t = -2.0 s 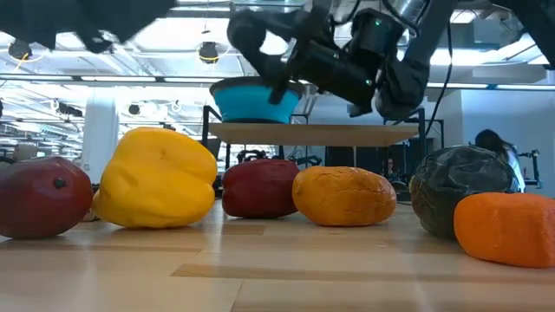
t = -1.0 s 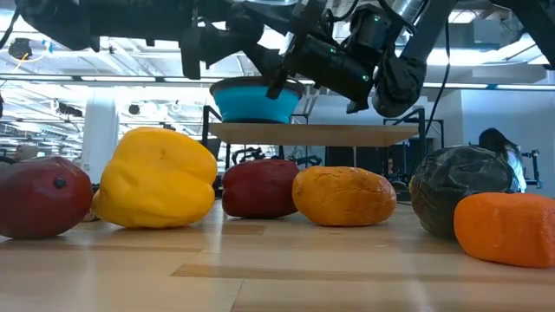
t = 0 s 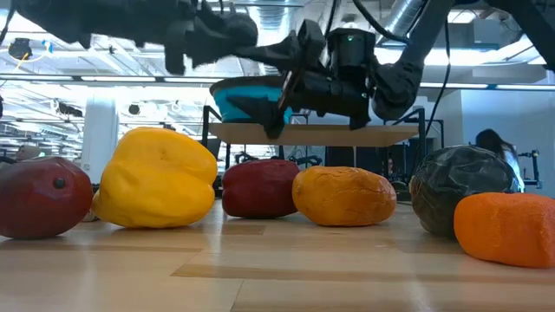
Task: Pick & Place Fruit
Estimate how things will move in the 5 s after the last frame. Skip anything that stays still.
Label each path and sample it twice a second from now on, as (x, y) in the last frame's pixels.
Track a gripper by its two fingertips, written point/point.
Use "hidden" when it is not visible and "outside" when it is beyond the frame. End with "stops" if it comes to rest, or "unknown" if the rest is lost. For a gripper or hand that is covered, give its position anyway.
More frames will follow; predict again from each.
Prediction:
dark red bell pepper: (261, 188) (261, 188) (261, 188) (261, 188) (261, 188) (261, 188) (260, 188) (260, 188) (259, 187) (248, 179) (239, 159)
wrinkled orange fruit: (344, 196) (344, 196) (344, 196) (344, 196) (344, 196) (344, 196) (346, 195) (349, 195) (352, 194) (361, 196) (368, 197)
robot's left gripper: (247, 32)/(249, 45) (244, 30)/(251, 28) (264, 88)/(273, 88) (263, 104)/(272, 103) (262, 109)/(272, 108) (262, 110)/(273, 108) (255, 81)/(267, 78) (222, 45)/(226, 37) (202, 74)/(190, 57) (191, 123)/(172, 102) (211, 138)/(200, 116)
robot's right gripper: (237, 52)/(225, 96) (222, 72)/(222, 110) (213, 65)/(218, 104) (213, 65)/(218, 103) (212, 67)/(219, 105) (212, 67)/(219, 105) (213, 70)/(221, 106) (247, 44)/(253, 78) (285, 170)/(284, 179) (223, 203)/(227, 209) (231, 162)/(241, 164)

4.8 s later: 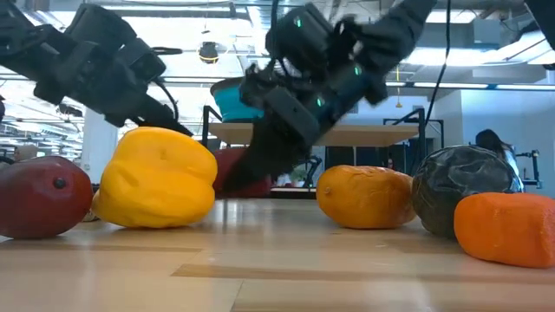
dark red bell pepper: (239, 173) (237, 138) (235, 115) (233, 110) (238, 100) (242, 73) (269, 48) (298, 21) hidden hidden hidden
robot's left gripper: (193, 137)/(171, 117) (219, 155)/(214, 119) (240, 133)/(227, 95) (242, 125)/(226, 92) (245, 115)/(228, 82) (252, 92)/(234, 56) (253, 101)/(236, 64) (252, 88)/(228, 57) (247, 74)/(214, 43) stops
robot's right gripper: (223, 187)/(230, 191) (231, 150)/(242, 141) (221, 134)/(233, 124) (221, 141)/(236, 132) (245, 140)/(269, 130) (232, 81)/(259, 72) (255, 72)/(270, 71) (297, 8)/(303, 22) (275, 75)/(285, 84) (276, 87)/(285, 97) (276, 82)/(281, 94)

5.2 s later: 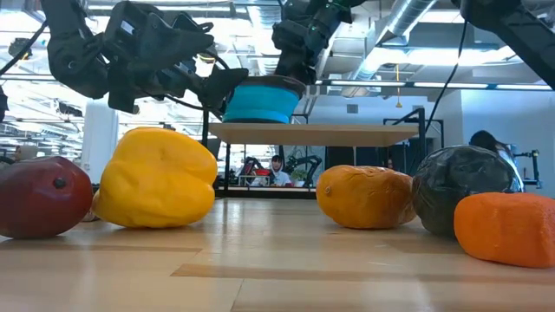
yellow bell pepper: (156, 179) (156, 179) (156, 179) (156, 179) (156, 179) (156, 179) (157, 179) (162, 179) (178, 180) (217, 180) (215, 180)
robot's left gripper: (247, 73)/(214, 43) (247, 73)/(214, 43) (247, 73)/(214, 43) (249, 75)/(217, 45) (249, 75)/(217, 45) (245, 61)/(213, 30) (212, 64)/(182, 43) (143, 105)/(112, 58) (161, 165)/(166, 135) (177, 110)/(191, 57) (245, 117)/(282, 74)
robot's right gripper: (276, 81)/(283, 96) (273, 75)/(279, 90) (273, 74)/(276, 84) (269, 73)/(272, 82) (266, 71)/(270, 83) (274, 40)/(281, 48) (306, 45)/(316, 57) (295, 69)/(304, 83) (284, 83)/(293, 99) (284, 79)/(293, 97) (286, 77)/(294, 95)

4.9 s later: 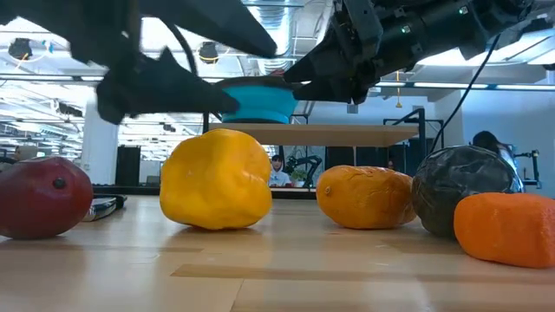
yellow bell pepper: (216, 180) (210, 179) (204, 178) (198, 178) (193, 179) (189, 180) (192, 180) (206, 181) (217, 181) (178, 180) (159, 179)
robot's left gripper: (241, 106)/(276, 56) (245, 147)/(282, 118) (227, 163)/(258, 141) (239, 162)/(251, 180) (221, 113)/(234, 106) (156, 128)/(157, 111) (159, 165)/(177, 145) (180, 182)/(209, 152) (188, 186)/(211, 164) (155, 157)/(157, 122) (139, 172)/(138, 146)
robot's right gripper: (285, 79)/(293, 96) (292, 69)/(297, 89) (293, 66)/(297, 87) (292, 66)/(297, 88) (292, 66)/(297, 88) (292, 66)/(297, 88) (289, 71)/(296, 91) (289, 70)/(296, 92) (284, 123)/(277, 141) (213, 172)/(215, 175) (196, 177)/(197, 177)

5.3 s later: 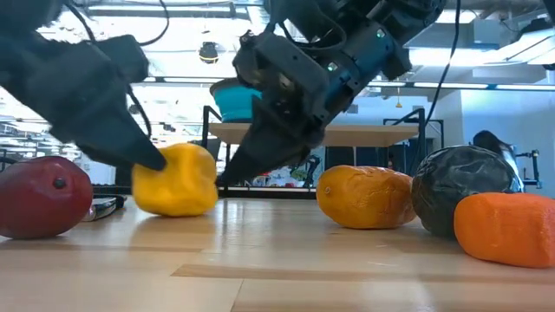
yellow bell pepper: (174, 180) (219, 181) (219, 182) (221, 182) (220, 182) (220, 182) (224, 182) (223, 182) (222, 182) (226, 182) (234, 182)
robot's left gripper: (161, 176)/(165, 168) (208, 168)/(210, 169) (187, 168)/(187, 159) (189, 169)/(200, 167) (192, 154)/(198, 136) (184, 179)/(197, 166) (205, 196)/(226, 179) (198, 189)/(214, 173) (178, 169)/(187, 145) (199, 189)/(219, 174) (212, 188)/(236, 174)
robot's right gripper: (223, 181)/(223, 181) (273, 200)/(273, 200) (268, 191)/(268, 191) (257, 191)/(257, 191) (281, 203)/(281, 203) (265, 193)/(265, 193) (264, 192)/(264, 192) (238, 173)/(238, 173) (232, 158)/(232, 158) (237, 157)/(237, 157) (256, 155)/(256, 155)

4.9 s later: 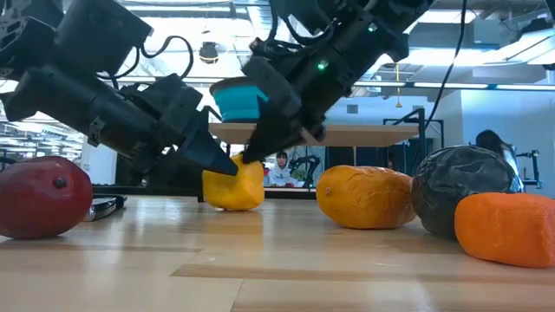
yellow bell pepper: (233, 182) (234, 182) (204, 164) (189, 181) (192, 181) (198, 181) (198, 181) (202, 175) (203, 177) (201, 177) (206, 176)
robot's left gripper: (212, 188)/(236, 174) (212, 188)/(236, 173) (188, 178)/(201, 158) (173, 166)/(184, 143) (179, 158)/(185, 133) (182, 158)/(180, 129) (198, 150)/(195, 107) (170, 171)/(162, 139) (143, 154)/(134, 117) (176, 160)/(163, 119) (196, 176)/(192, 158)
robot's right gripper: (243, 160)/(243, 160) (273, 186)/(273, 186) (237, 179)/(237, 179) (212, 150)/(212, 150) (223, 143)/(223, 143) (222, 142)/(222, 142) (222, 142)/(222, 142) (226, 147)/(226, 147) (276, 155)/(276, 155) (260, 154)/(260, 154) (257, 133)/(256, 134)

